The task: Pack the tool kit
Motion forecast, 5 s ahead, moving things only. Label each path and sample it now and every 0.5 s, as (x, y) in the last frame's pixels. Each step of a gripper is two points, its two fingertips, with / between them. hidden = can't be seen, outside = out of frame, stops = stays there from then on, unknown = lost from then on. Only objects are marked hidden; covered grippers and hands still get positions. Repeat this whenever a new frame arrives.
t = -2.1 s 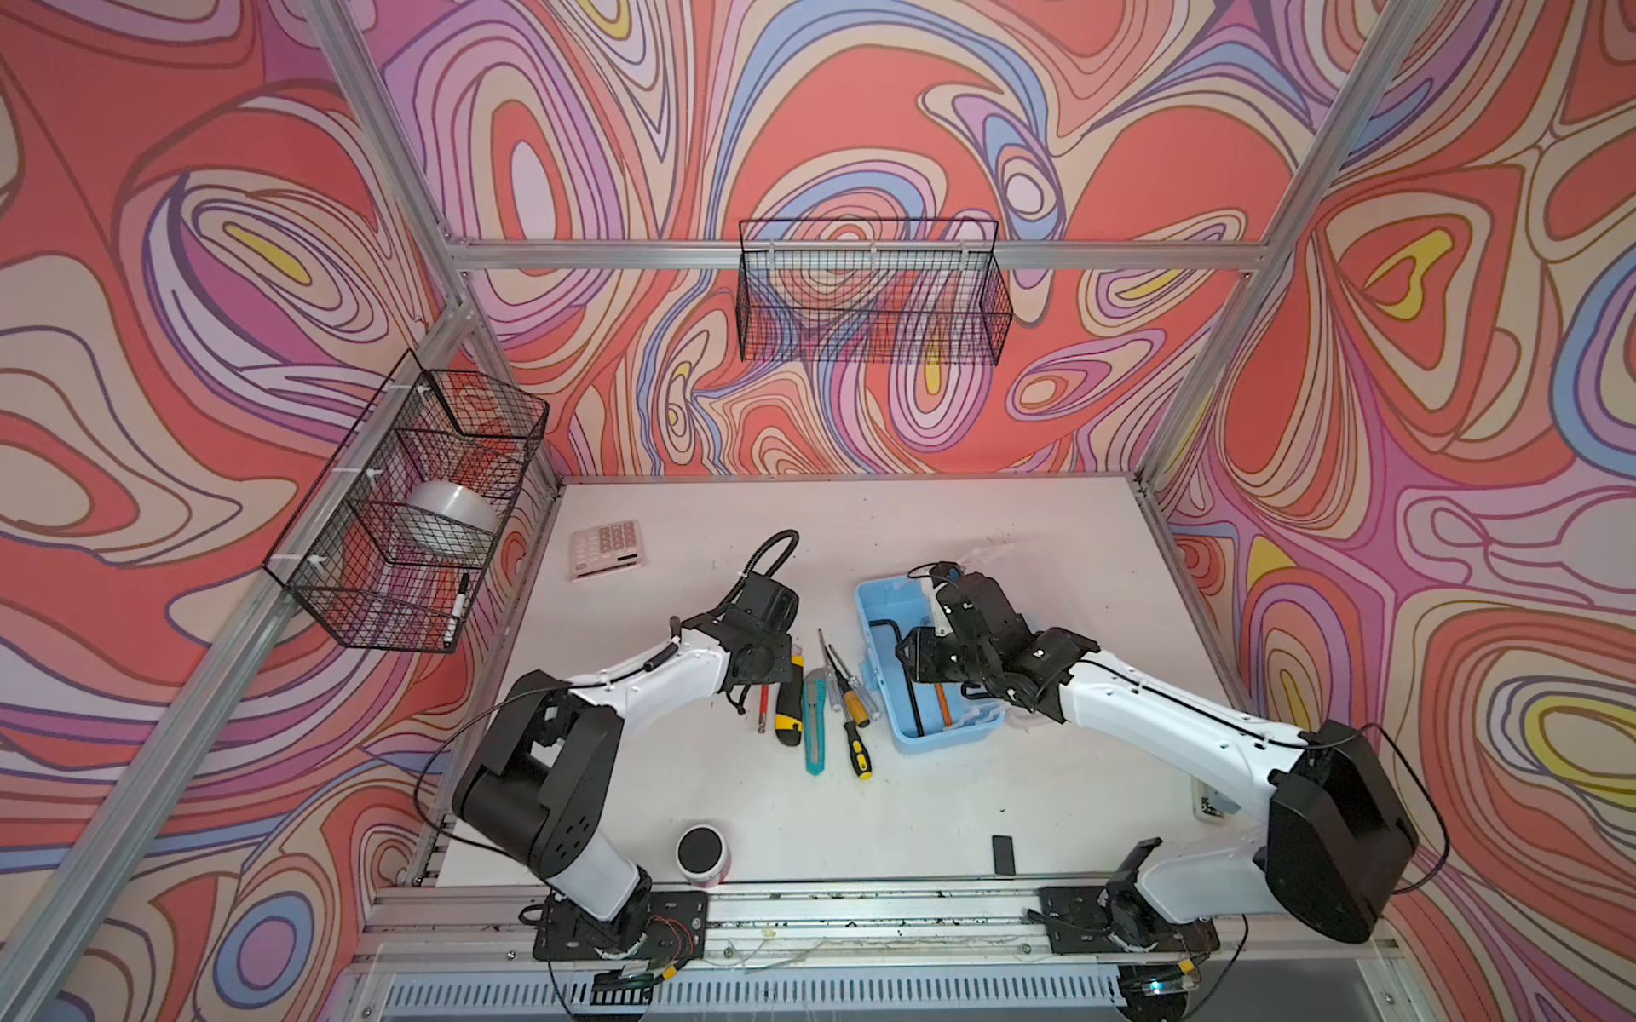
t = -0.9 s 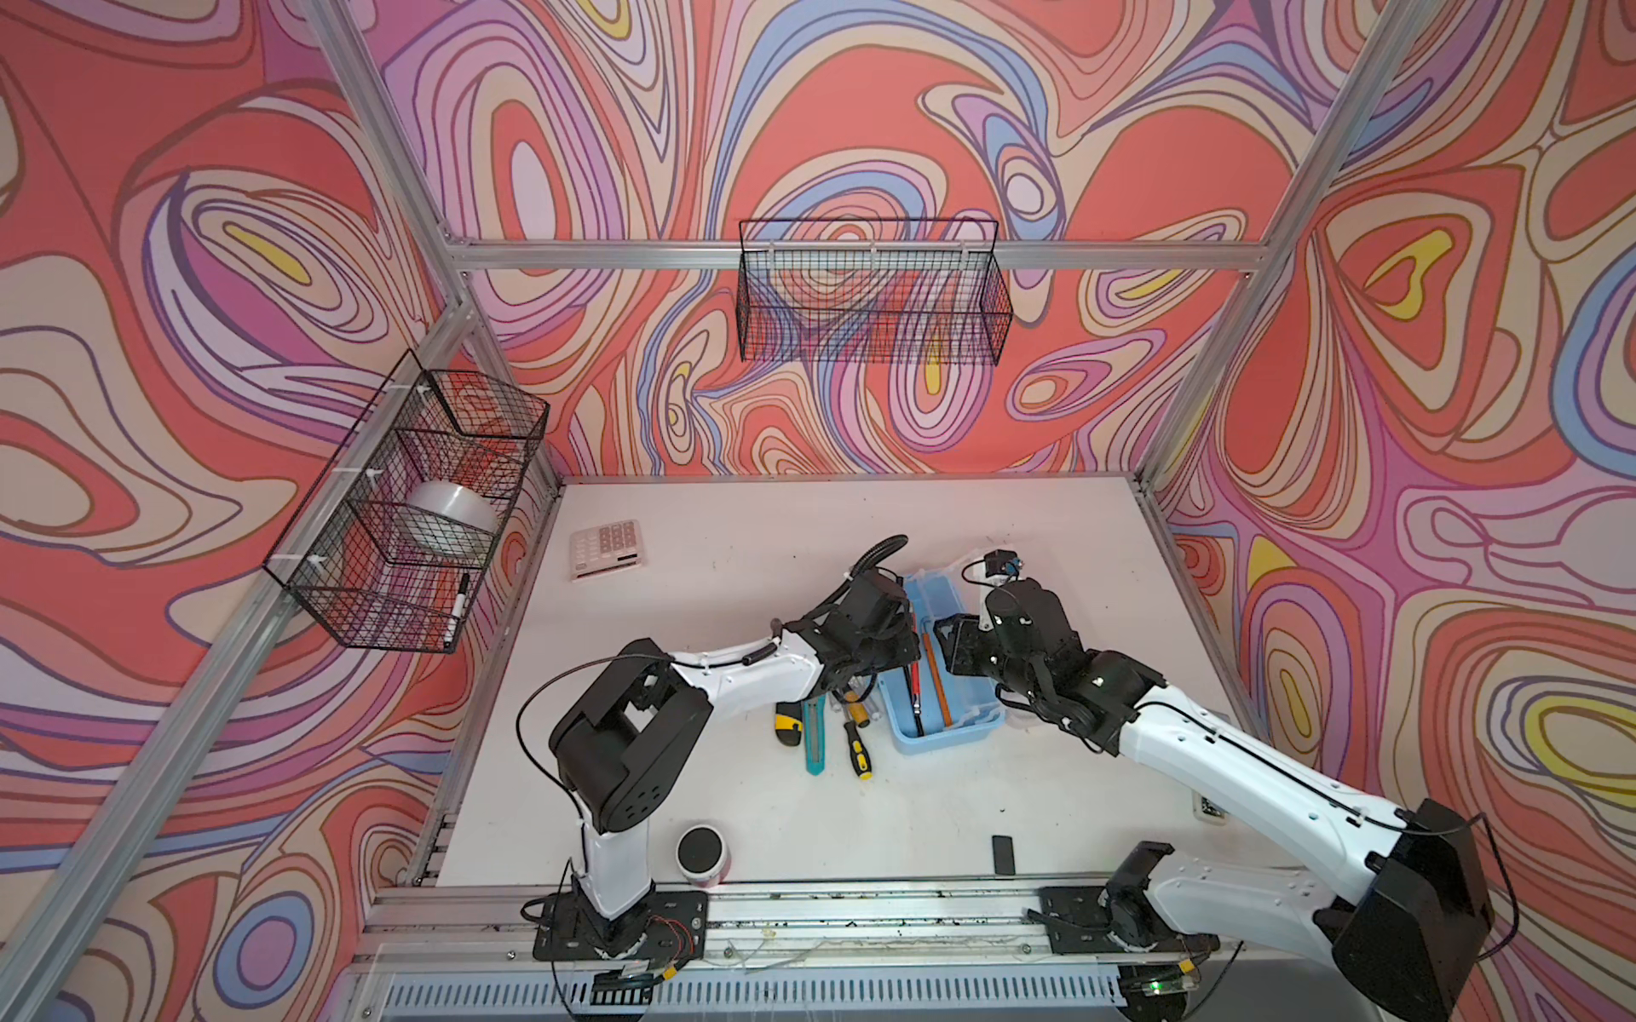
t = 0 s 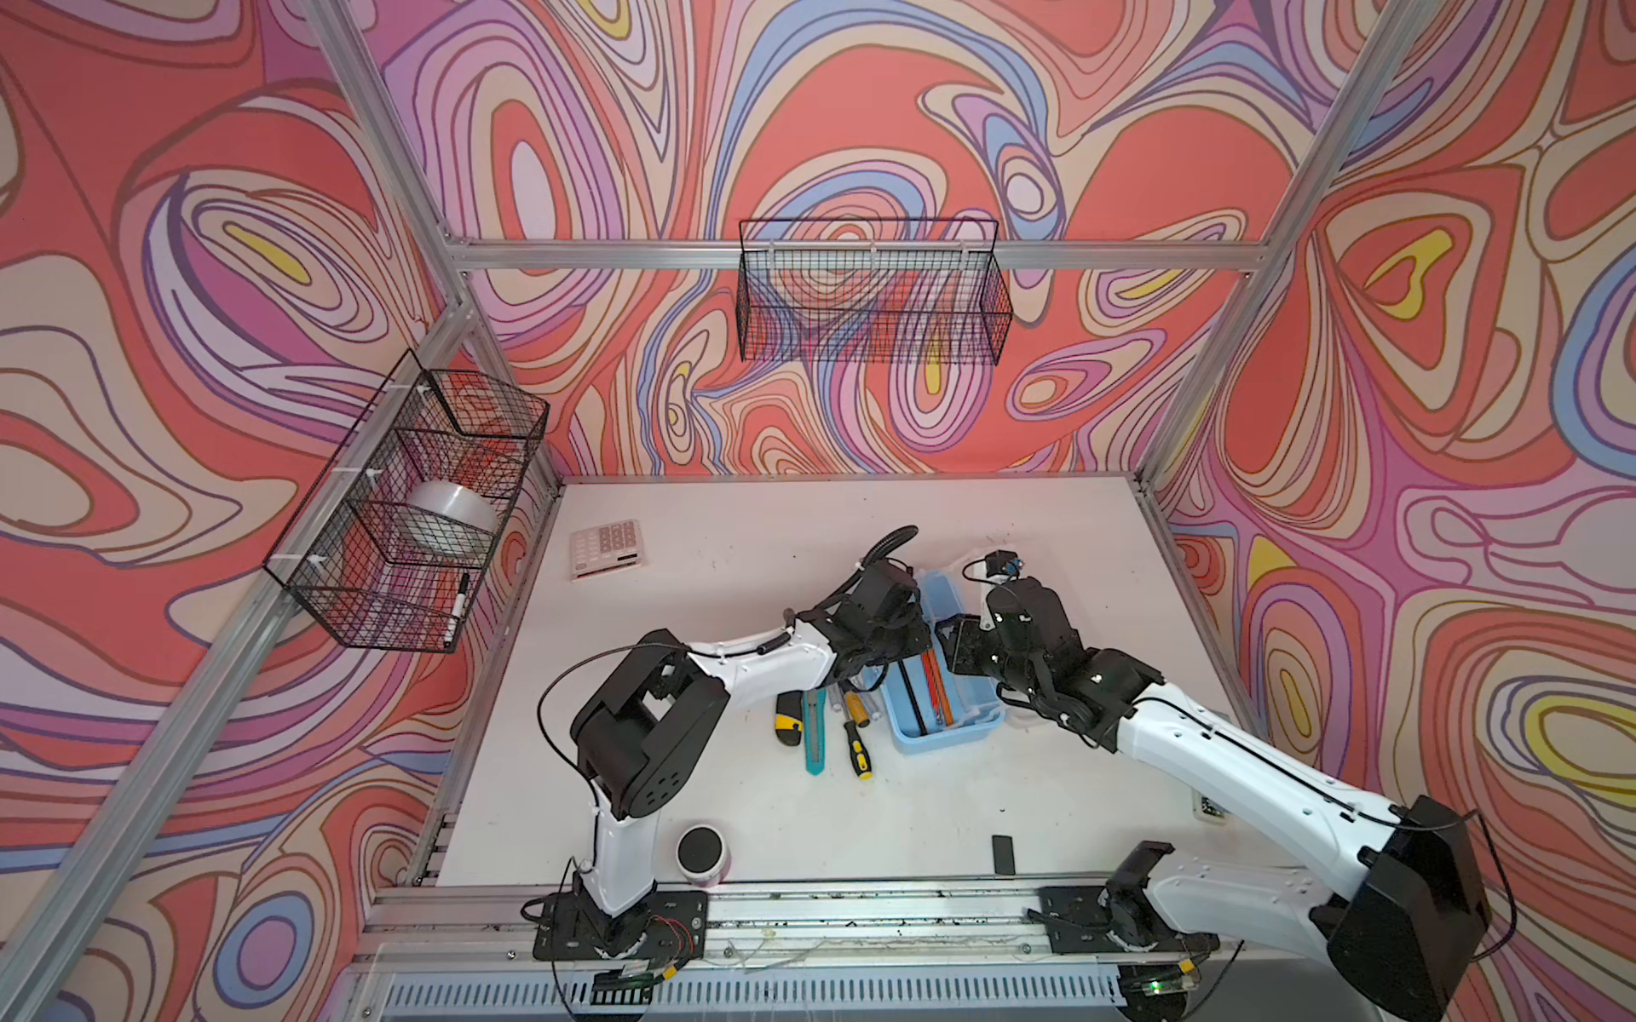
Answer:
yellow and black utility knife: (790, 700) (790, 700) (790, 700) (790, 700) (790, 700) (790, 700) (785, 700) (782, 700) (782, 697) (809, 677) (882, 638)
robot's left gripper: (923, 633)/(929, 631) (911, 630)/(928, 626) (806, 611)/(837, 609) (761, 652)/(793, 652) (768, 678)/(800, 679) (772, 696)/(803, 697) (769, 700)/(798, 702) (773, 697)/(794, 699) (773, 698)/(793, 699) (786, 676)/(806, 676) (886, 639)/(904, 635)
robot's right gripper: (938, 626)/(955, 628) (934, 629)/(954, 631) (922, 635)/(948, 636) (915, 642)/(940, 643) (910, 645)/(935, 646) (908, 647)/(933, 648) (907, 650)/(931, 651) (906, 654)/(930, 655) (905, 652)/(928, 653) (906, 648)/(928, 649) (944, 599)/(967, 601)

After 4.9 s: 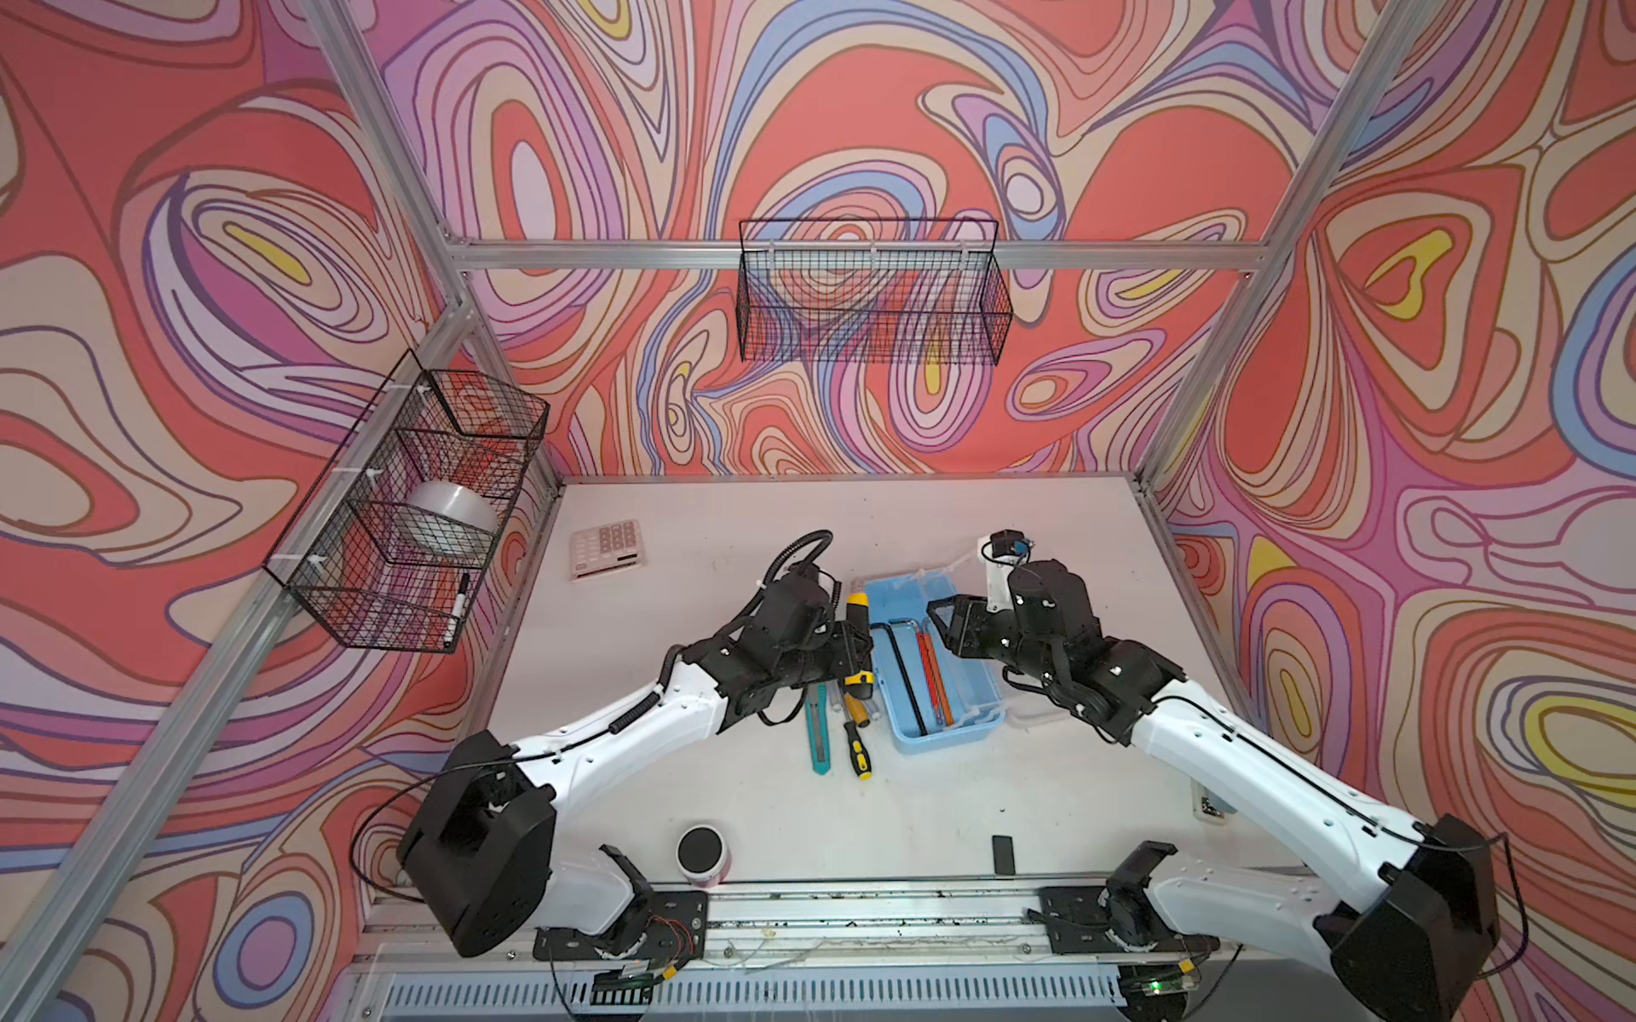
yellow and black utility knife: (859, 644) (946, 621) (964, 623) (971, 631) stops
robot's left gripper: (851, 647)/(870, 643) (941, 625)/(958, 619) (959, 628)/(976, 621) (960, 628)/(982, 619) (925, 613)/(954, 610) (796, 637)/(832, 636) (791, 685)/(826, 685) (798, 706)/(829, 707) stops
robot's right gripper: (930, 606)/(953, 608) (971, 593)/(994, 596) (977, 602)/(1002, 607) (975, 603)/(1002, 608) (970, 609)/(995, 613) (938, 634)/(964, 635) stops

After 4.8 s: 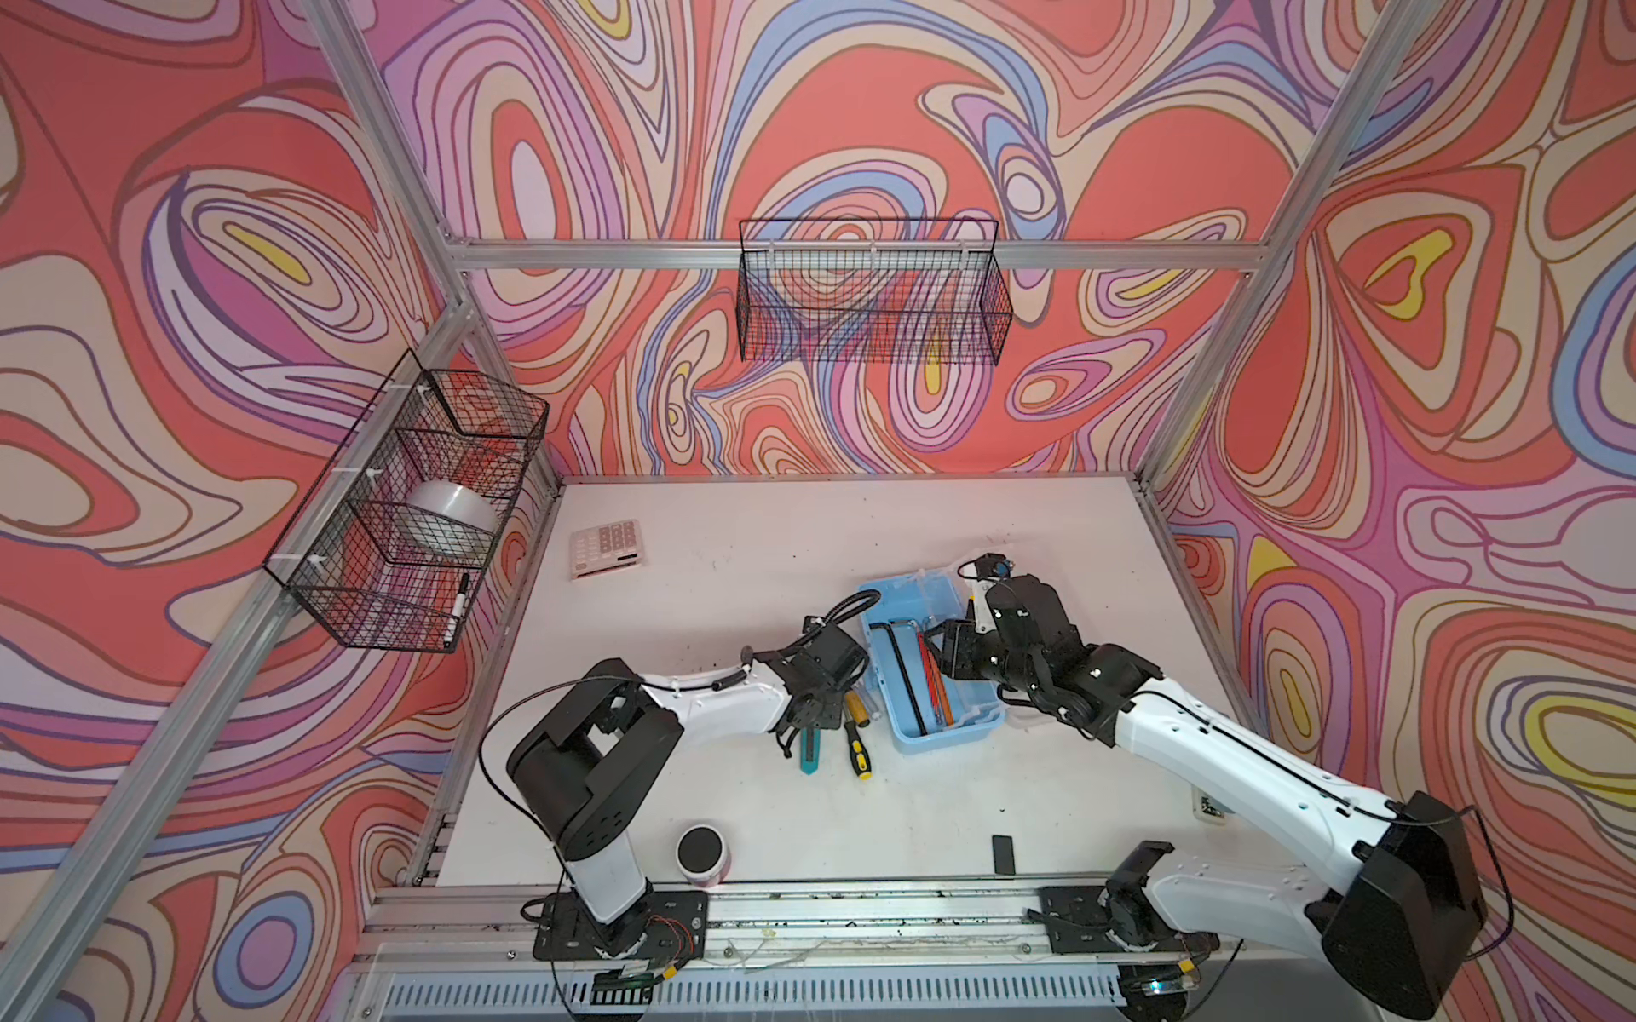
teal utility knife: (810, 721) (808, 721) (834, 701) (859, 698) (862, 698) (862, 698) (862, 698) (862, 699) (856, 700) (853, 688) (890, 652)
robot's left gripper: (804, 701)/(821, 704) (800, 698)/(816, 700) (807, 667)/(823, 666) (852, 625)/(875, 621) (821, 661)/(854, 656) (829, 680)/(860, 672) (839, 686)/(867, 678) (844, 692)/(861, 687) (850, 682)/(856, 680) (846, 677)/(852, 674) (901, 626)/(907, 624)
robot's right gripper: (926, 636)/(952, 637) (926, 637)/(952, 638) (926, 632)/(953, 635) (952, 611)/(979, 614) (924, 632)/(951, 632) (924, 634)/(952, 634) (926, 633)/(954, 632) (927, 638)/(956, 637) (929, 637)/(957, 637) (930, 639)/(958, 639) (966, 608)/(993, 611)

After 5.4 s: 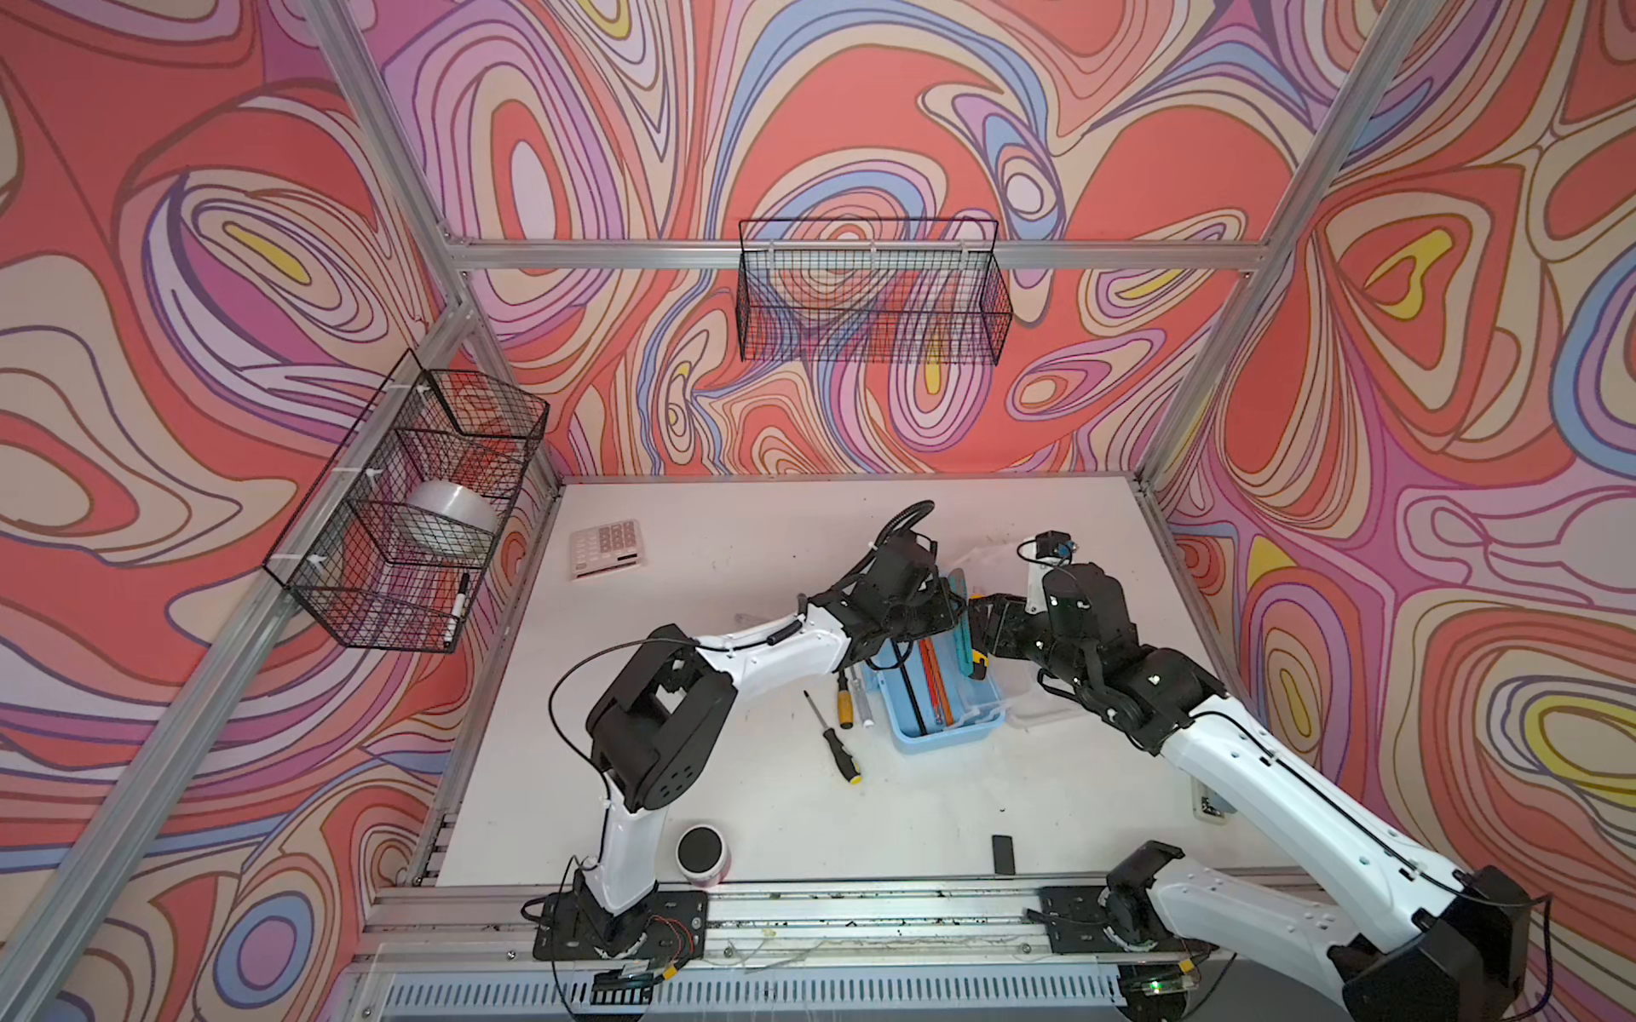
robot's left gripper: (958, 608)/(964, 606) (951, 612)/(972, 605) (945, 608)/(965, 602) (959, 608)/(964, 606) (952, 605)/(967, 602) (811, 567)/(864, 549) (717, 652)/(776, 637) (709, 691)/(766, 673) (720, 686)/(773, 666) (723, 688)/(774, 667) (698, 676)/(748, 652)
robot's right gripper: (975, 603)/(1002, 607) (977, 601)/(1009, 605) (973, 603)/(1004, 607) (967, 608)/(992, 612) (966, 607)/(991, 610) (898, 636)/(923, 631) (833, 740)/(860, 727) (833, 762)/(859, 749) (833, 769)/(855, 758) (840, 769)/(851, 764) (836, 757)/(848, 751)

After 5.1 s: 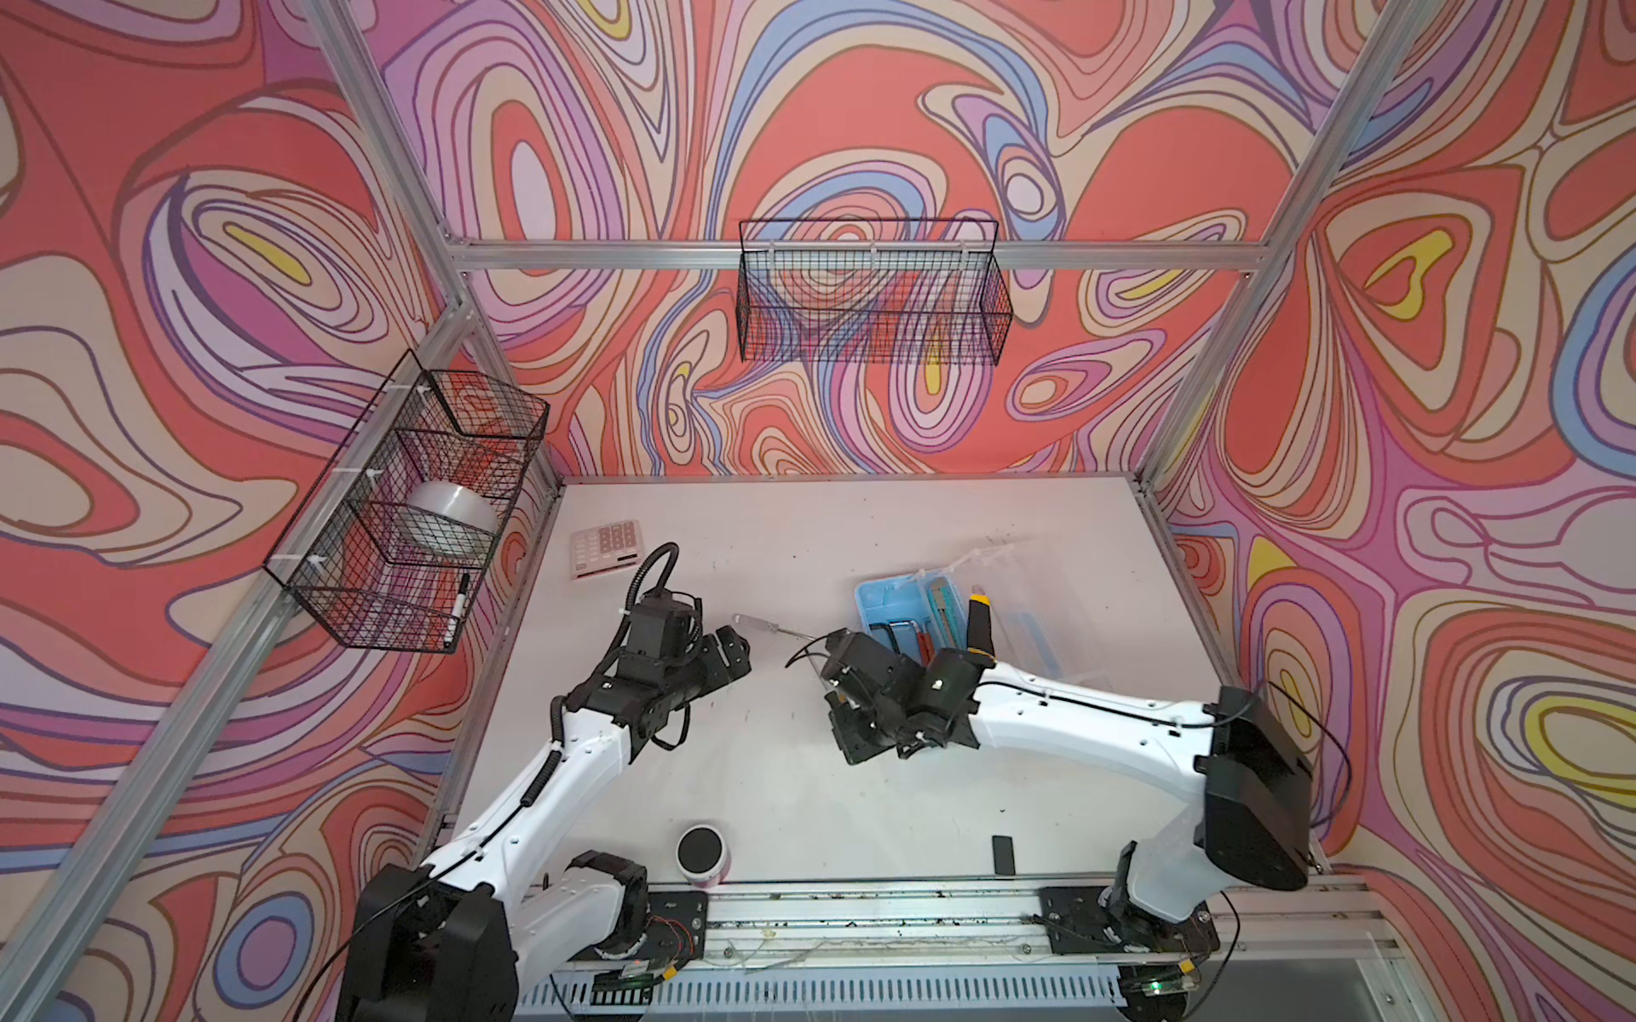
robot's left gripper: (695, 671)/(745, 646) (702, 673)/(751, 650) (705, 671)/(753, 648) (706, 671)/(754, 648) (708, 671)/(755, 649) (719, 669)/(762, 645) (721, 679)/(763, 655) (725, 687)/(766, 663) (695, 698)/(734, 667) stops
robot's right gripper: (843, 732)/(855, 727) (1004, 637)/(1017, 634) (1031, 648)/(1044, 645) (1027, 652)/(1054, 647) (1024, 598)/(1049, 596) (893, 592)/(916, 586) (836, 652)/(856, 646) (810, 664)/(831, 657) (782, 632)/(800, 621) (763, 635)/(778, 623) (751, 629)/(764, 618)

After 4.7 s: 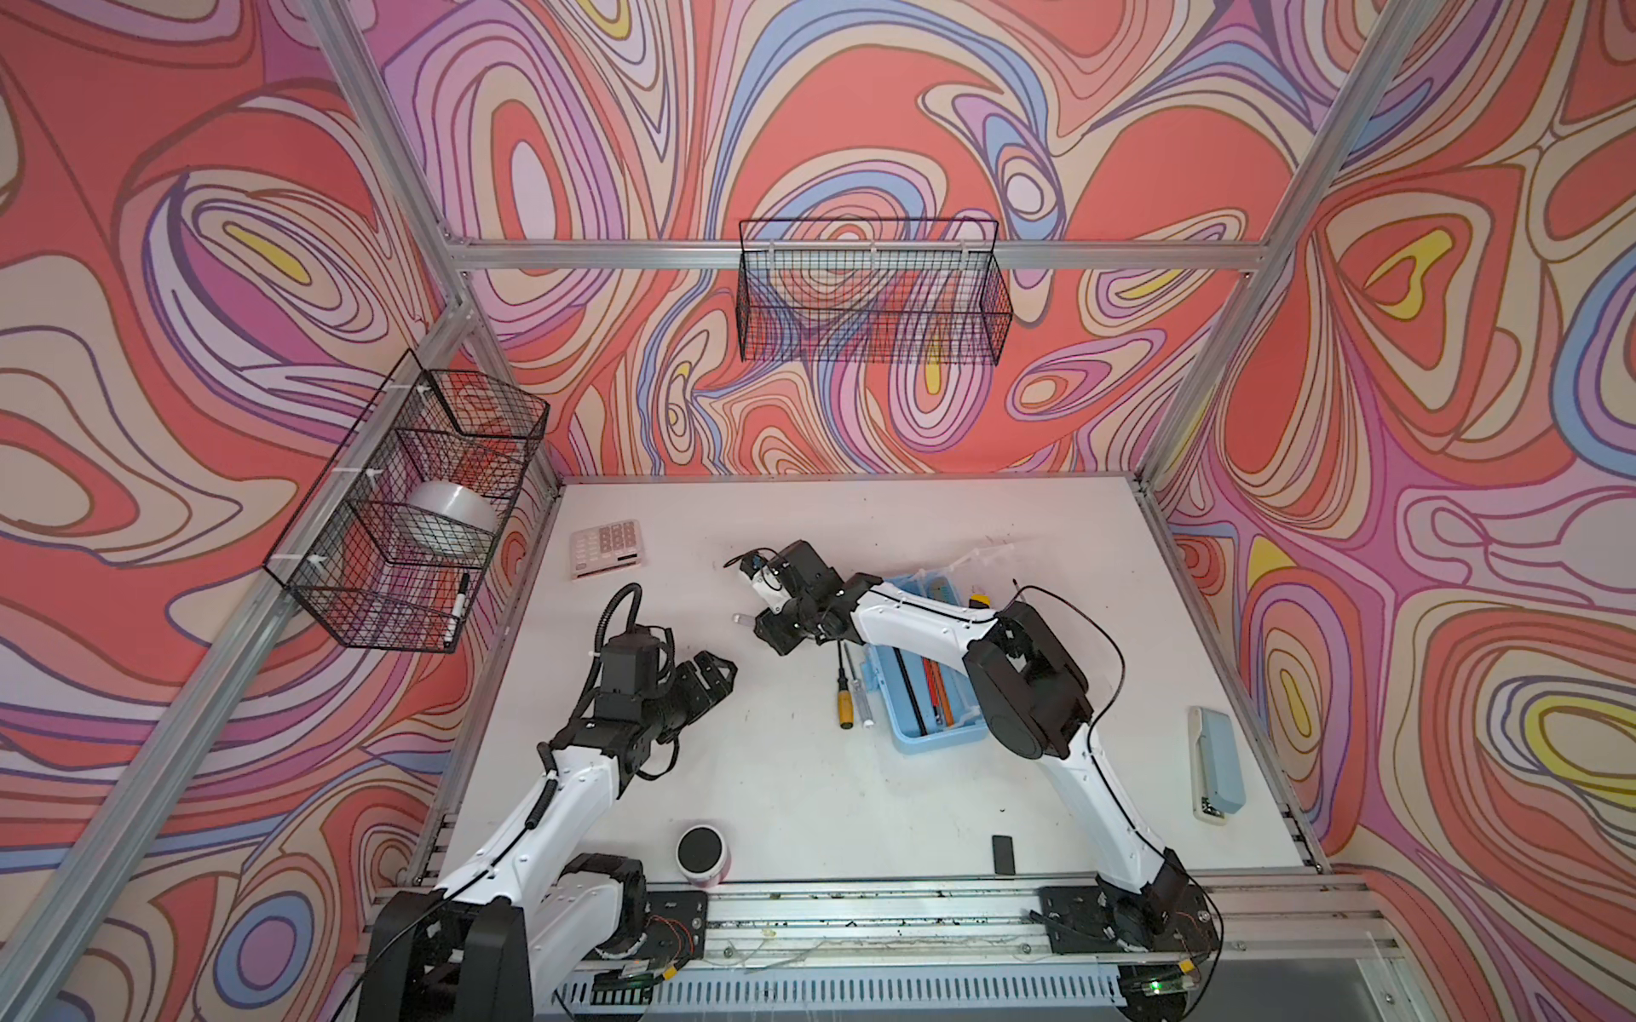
thin clear-handled screwdriver: (774, 629) (776, 631) (781, 645) (785, 662) (789, 673) (792, 685) (835, 648) (969, 618) (1012, 623) (1021, 629) (1025, 631)
robot's left gripper: (695, 700)/(732, 669) (694, 700)/(731, 669) (694, 704)/(731, 672) (696, 702)/(732, 671) (699, 707)/(734, 674) (701, 703)/(737, 671) (702, 701)/(737, 669) (702, 697)/(737, 666) (704, 698)/(739, 667) (718, 687)/(754, 658) (725, 668)/(765, 644)
robot's right gripper: (757, 631)/(771, 619) (755, 627)/(763, 620) (765, 632)/(770, 628) (770, 655)/(774, 653) (769, 651)/(774, 650) (781, 678)/(786, 676) (811, 649)/(816, 648) (962, 586)/(967, 586) (1005, 595)/(1011, 595) (1011, 605)/(1020, 605) (1001, 596)/(1039, 597)

